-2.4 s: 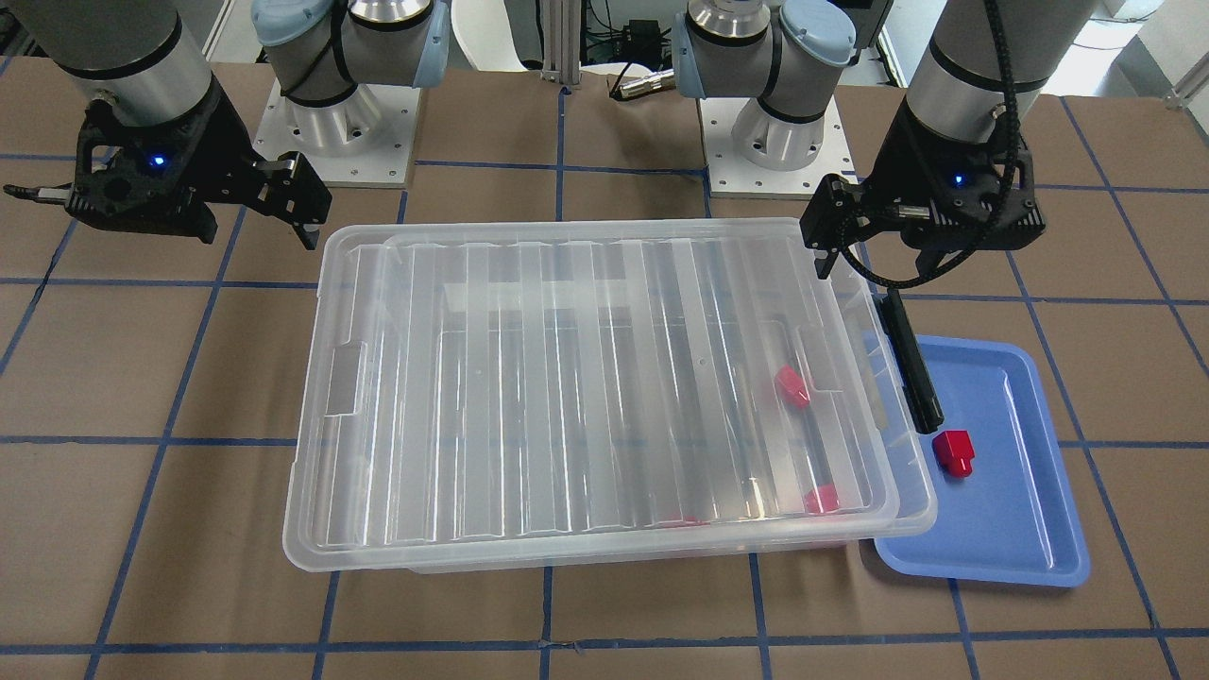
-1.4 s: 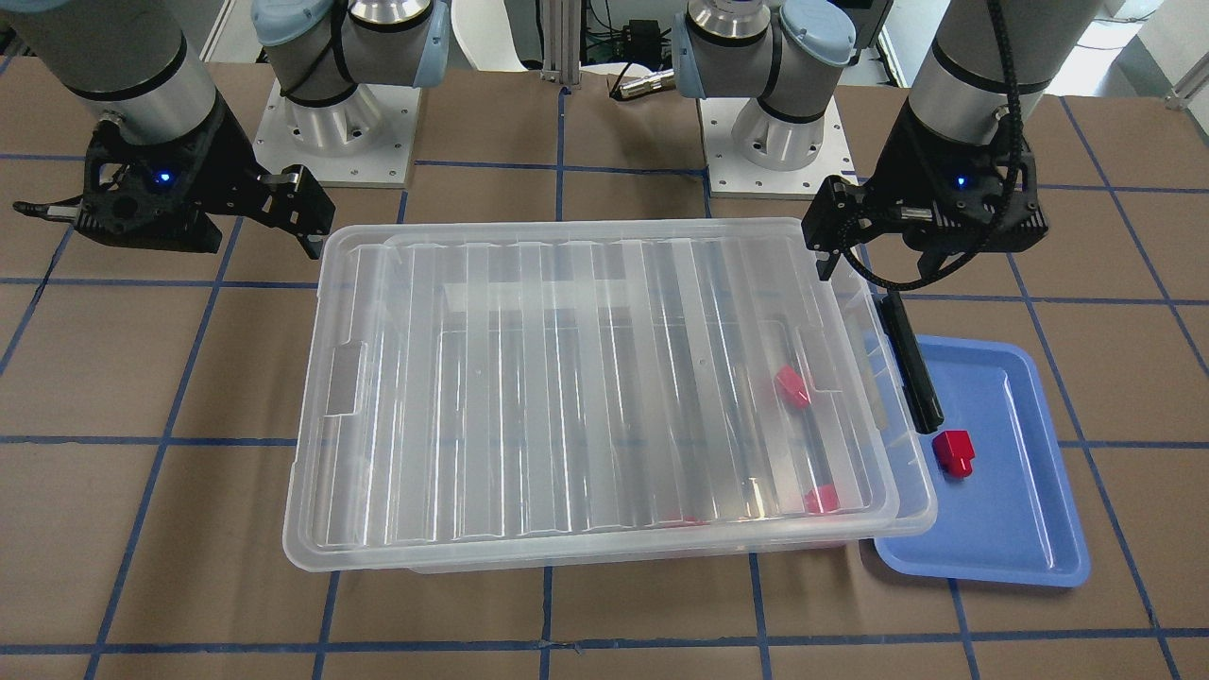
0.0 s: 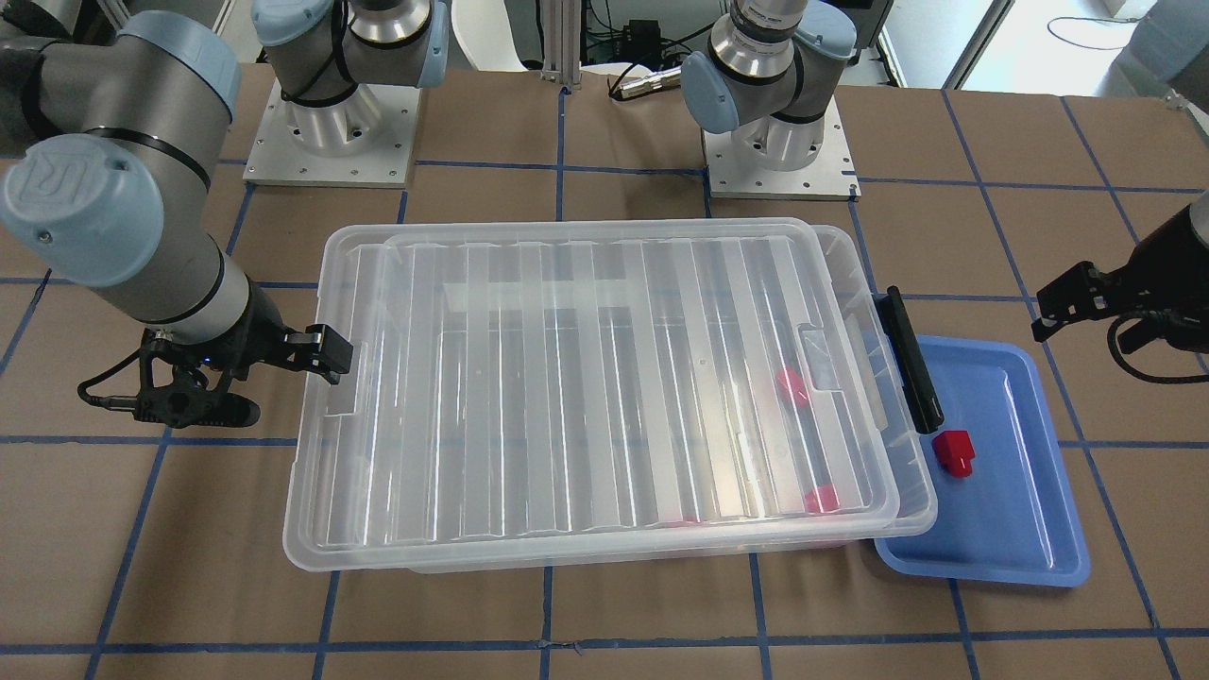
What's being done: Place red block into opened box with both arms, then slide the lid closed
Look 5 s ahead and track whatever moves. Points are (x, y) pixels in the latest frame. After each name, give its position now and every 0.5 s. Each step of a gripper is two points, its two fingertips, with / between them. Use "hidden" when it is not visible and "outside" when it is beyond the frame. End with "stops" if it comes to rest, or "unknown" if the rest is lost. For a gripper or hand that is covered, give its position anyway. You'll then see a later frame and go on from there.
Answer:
clear plastic lid: (582, 385) (582, 385) (581, 385) (567, 386) (550, 387) (530, 387) (518, 387) (502, 387) (473, 385) (457, 384) (443, 383)
red block: (954, 451) (954, 451) (954, 452) (955, 454) (956, 455) (956, 455) (956, 455) (956, 455) (958, 454) (970, 444) (1000, 408)
robot's left gripper: (1113, 347)/(1033, 336) (1066, 418)/(1001, 407) (1025, 435)/(964, 426) (999, 447)/(942, 439) (978, 454)/(925, 449) (979, 459)/(926, 455) (978, 460)/(924, 457) (972, 457)/(922, 458) (964, 451)/(930, 453) (971, 444)/(950, 445) (1004, 419)/(982, 420)
robot's right gripper: (333, 374)/(249, 369) (336, 389)/(253, 385) (332, 398)/(249, 394) (322, 401)/(238, 397) (294, 405)/(210, 400) (274, 403)/(188, 397) (259, 399)/(169, 394) (239, 397)/(147, 394) (209, 395)/(116, 393) (193, 392)/(98, 393) (173, 390)/(77, 391)

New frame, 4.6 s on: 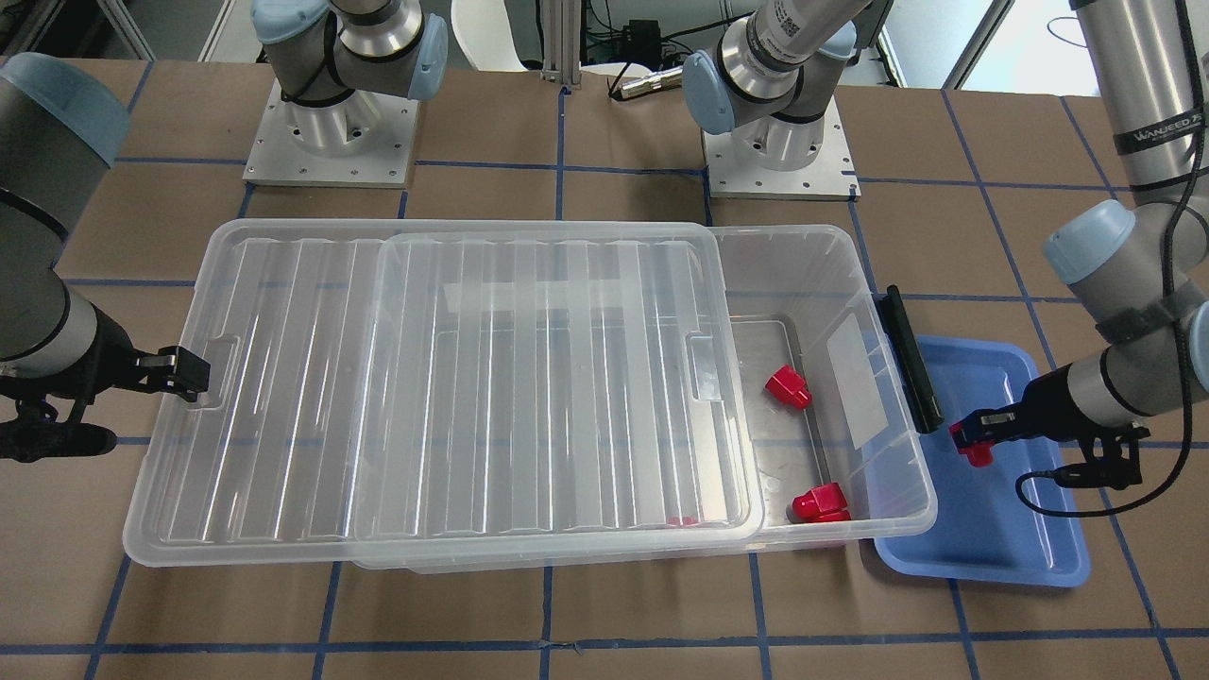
red block: (973, 442) (1009, 397) (1012, 361) (946, 343) (894, 347) (854, 360) (817, 376) (779, 392) (765, 402) (759, 410) (758, 412)
robot's left gripper: (976, 439)/(955, 440) (1018, 410)/(995, 411) (1015, 352)/(986, 350) (950, 340)/(919, 337) (917, 343)/(886, 341) (826, 362)/(797, 358) (790, 383)/(765, 380) (779, 389)/(754, 386) (776, 400)/(751, 397) (774, 402)/(749, 399) (788, 405)/(746, 401)
robot's right gripper: (188, 392)/(93, 393) (170, 390)/(74, 391) (165, 393)/(69, 396) (164, 393)/(68, 395) (148, 360)/(43, 360) (155, 269)/(50, 257) (199, 226)/(100, 208) (249, 229)/(152, 215) (258, 238)/(163, 225) stops

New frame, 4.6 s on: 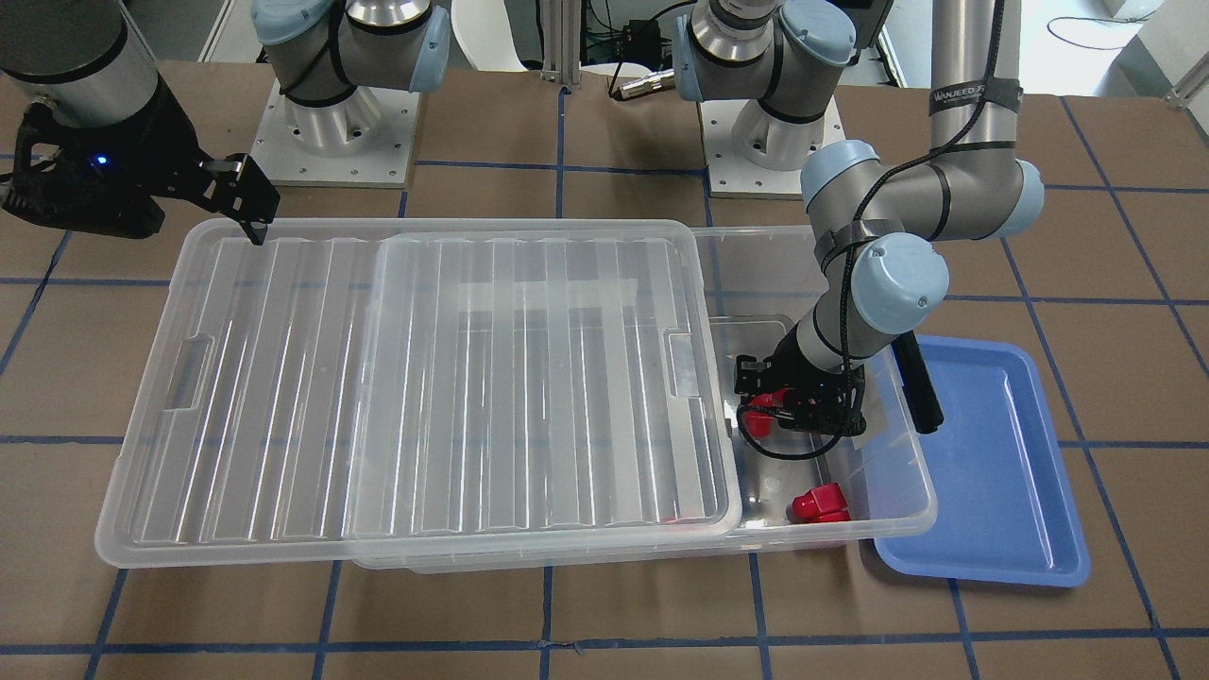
clear plastic lid: (431, 383) (431, 383) (431, 383) (431, 383) (431, 383) (431, 383) (431, 383) (431, 383) (446, 383) (470, 384) (502, 385)
robot's left gripper: (777, 403)/(746, 399) (793, 406)/(750, 402) (845, 387)/(775, 379) (896, 305)/(810, 296) (895, 275)/(805, 265) (900, 265)/(808, 255) (907, 260)/(813, 251) stops
robot's right gripper: (258, 238)/(163, 225) (258, 238)/(164, 225) (252, 239)/(156, 225) (207, 264)/(110, 252) (118, 316)/(21, 310) (118, 362)/(25, 358) (128, 372)/(38, 371) (141, 366)/(53, 365) (154, 364)/(67, 365) (185, 371)/(99, 369) (213, 374)/(128, 369)

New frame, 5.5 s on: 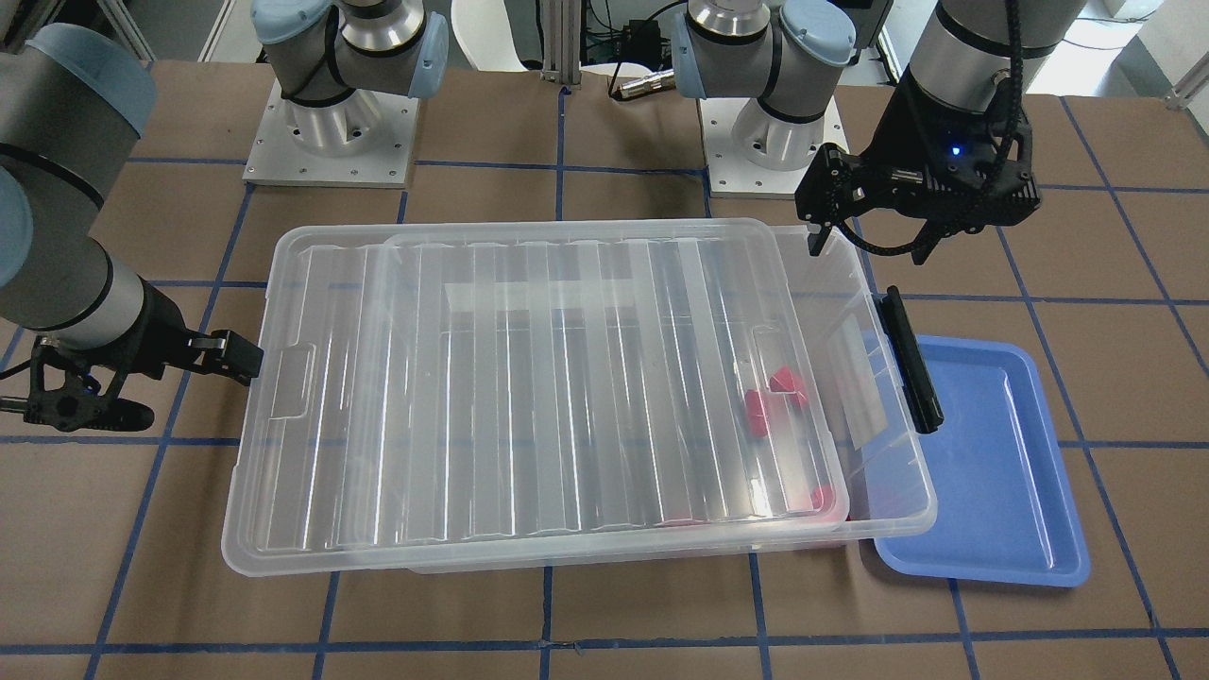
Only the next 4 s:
clear plastic lid: (531, 385) (565, 385) (576, 385) stops
robot's right gripper: (247, 376)/(163, 369) (283, 379)/(201, 370) (299, 380)/(218, 369) (302, 380)/(220, 369) (283, 333)/(194, 322) (288, 219)/(194, 206) (331, 204)/(239, 191) stops

